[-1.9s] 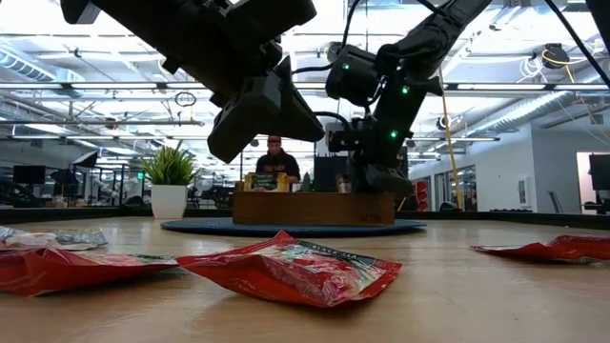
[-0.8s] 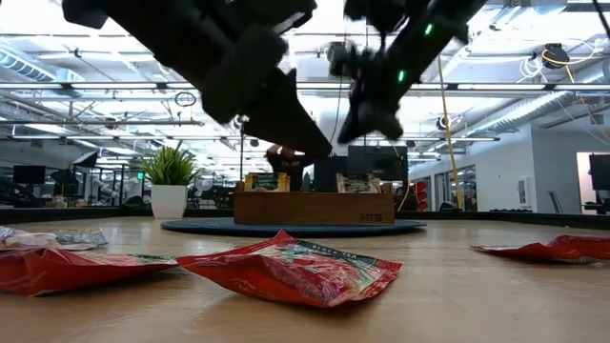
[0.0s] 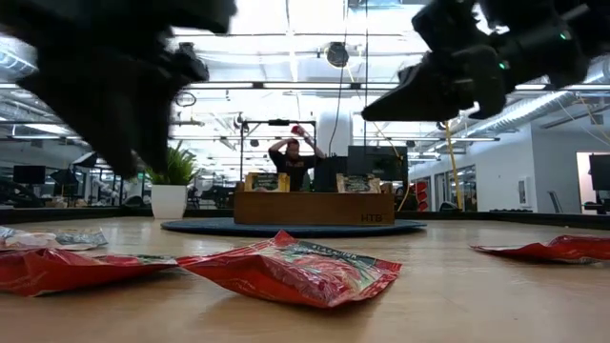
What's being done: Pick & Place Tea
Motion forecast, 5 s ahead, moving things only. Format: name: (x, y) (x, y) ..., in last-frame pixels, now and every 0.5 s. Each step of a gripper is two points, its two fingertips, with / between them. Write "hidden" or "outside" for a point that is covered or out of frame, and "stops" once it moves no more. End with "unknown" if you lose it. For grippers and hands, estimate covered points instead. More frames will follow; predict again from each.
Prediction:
beige tea packet: (52, 239) (67, 239) (81, 238) (113, 237) (205, 178) (299, 73) (310, 79) (313, 81) (315, 85) (336, 124) (355, 160)
robot's left gripper: (159, 177)/(128, 185) (26, 217)/outside (80, 224)/(17, 252) (92, 252)/(57, 271) (191, 162)/(189, 164) (279, 86)/(278, 87) (294, 90)/(293, 91) (297, 89)/(296, 91) (323, 96)/(320, 102) (335, 12)/(327, 7) outside
robot's right gripper: (358, 115)/(358, 115) (368, 101)/(368, 101) (373, 96)/(373, 96) (373, 98)/(373, 98) (369, 102)/(369, 102) (341, 78)/(339, 89) (332, 64)/(327, 91) (317, 62)/(313, 81) (305, 73)/(305, 73) (332, 114)/(332, 114) (351, 147)/(351, 147)

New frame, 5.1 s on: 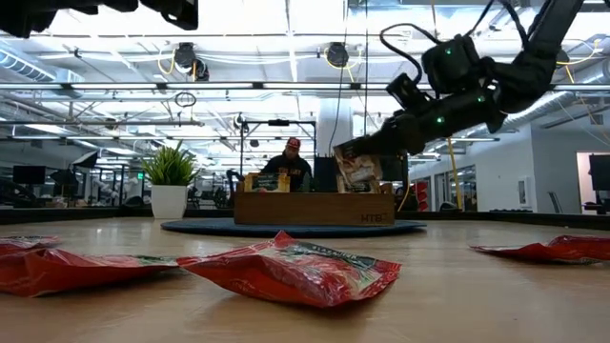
beige tea packet: (358, 167) (358, 179) (360, 190) stops
robot's left gripper: outside outside outside outside outside outside outside outside outside (232, 3)/outside (39, 30)/outside
robot's right gripper: (351, 149)/(351, 149) (348, 177)/(348, 177) (350, 184)/(350, 183) (347, 177)/(351, 170) (349, 147)/(353, 139) (367, 169)/(367, 169) (359, 192)/(359, 192) (363, 202)/(363, 202) (359, 184)/(359, 184) (355, 146)/(355, 146) (378, 98)/(378, 98)

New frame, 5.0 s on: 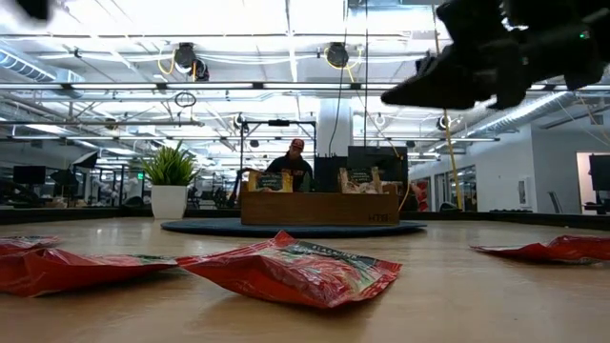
beige tea packet: hidden hidden hidden hidden hidden hidden (97, 27) (253, 26) (303, 84) (328, 114) (342, 76)
red tea packet: (0, 244) (0, 244) (0, 244) (4, 244) (10, 244) (16, 245) (50, 239) stops
robot's left gripper: (39, 30)/outside outside outside outside outside outside (82, 28)/(82, 28) (233, 23)/(233, 23) (292, 71)/(292, 71) (319, 103)/(319, 103) (329, 76)/(329, 76)
robot's right gripper: (378, 98)/(378, 98) (404, 52)/(404, 52) (411, 44)/(411, 44) (411, 45)/(411, 45) (411, 47)/(411, 47) (411, 49)/(411, 49) (402, 68)/(402, 68) (355, 77)/(355, 77) (348, 76)/(354, 82) (383, 110)/(389, 111) (364, 91)/(368, 100)

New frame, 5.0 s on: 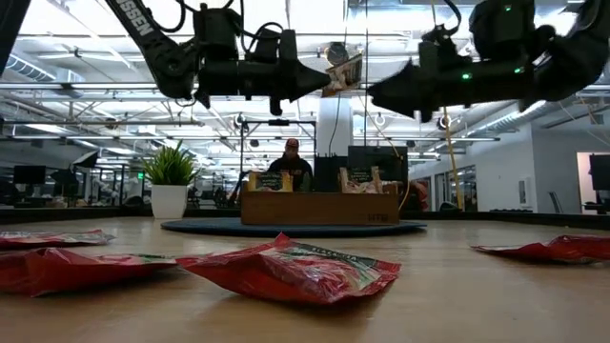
beige tea packet: (342, 76) (341, 91) (342, 92) (345, 96) (358, 122) (368, 170) (369, 177) (369, 185) stops
robot's left gripper: (329, 76)/(329, 76) (329, 88)/(329, 88) (331, 86)/(331, 86) (324, 87)/(325, 85) (296, 77)/(296, 77) (280, 102)/(281, 101) stops
robot's right gripper: (364, 91)/(368, 100) (352, 79)/(356, 88) (345, 85)/(345, 85) (351, 97)/(351, 97) (365, 124)/(365, 124) (369, 164)/(369, 164) (371, 169)/(371, 169) (376, 171)/(376, 171) (374, 198)/(374, 198) (367, 188)/(365, 187) (365, 176)/(359, 169)

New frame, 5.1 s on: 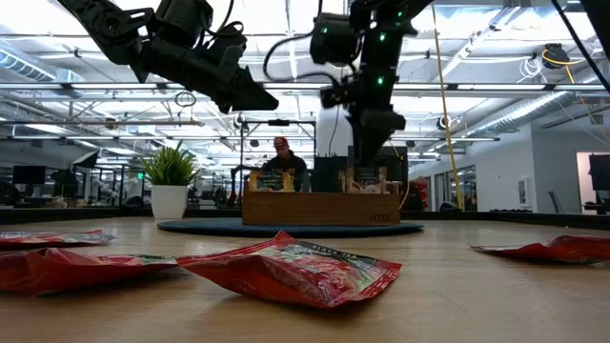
red tea packet: (551, 250) (551, 250) (551, 250) (551, 250) (551, 250) (547, 246) (485, 191) (398, 139) (337, 118) (315, 113) (314, 114)
robot's left gripper: (279, 105)/(280, 104) (271, 113)/(271, 111) (266, 93)/(265, 91) (268, 87)/(268, 85) (269, 87)/(268, 84) (269, 87)/(268, 84) (268, 87)/(268, 84) (269, 84)/(269, 82) (278, 58)/(278, 54) (298, 91)/(303, 82) (302, 108)/(310, 99)
robot's right gripper: (362, 167)/(357, 160) (358, 119)/(356, 123) (445, 58)/(419, 94) (598, 112)/(531, 129) outside/(549, 222) outside/(552, 255) (555, 251)/(552, 250) (380, 107)/(380, 106) (319, 131)/(319, 130) (311, 128)/(311, 127) (311, 126)/(311, 125)

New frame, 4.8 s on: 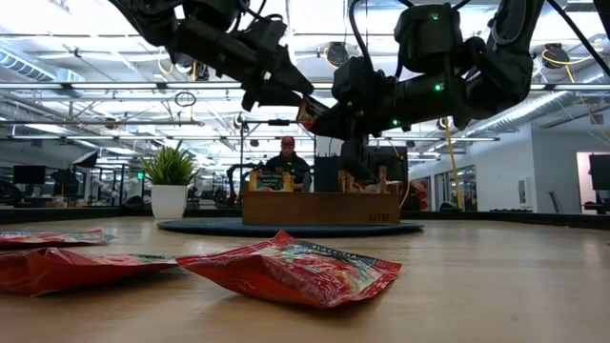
red tea packet: (315, 114) (312, 114) (310, 112) (310, 110) (318, 136) (324, 177) (324, 184) (325, 192) stops
robot's left gripper: (306, 102)/(314, 91) (303, 105)/(310, 98) (310, 110)/(310, 109) (301, 102)/(301, 102) (312, 124)/(312, 124) (323, 159)/(323, 159) (321, 170)/(321, 170) (321, 174)/(321, 174) (319, 170)/(319, 171) (322, 169)/(323, 170) (326, 168)/(326, 170)
robot's right gripper: (311, 129)/(311, 128) (309, 122)/(309, 121) (309, 125)/(309, 124) (310, 131)/(312, 127) (350, 110)/(351, 109) (377, 101)/(378, 100) stops

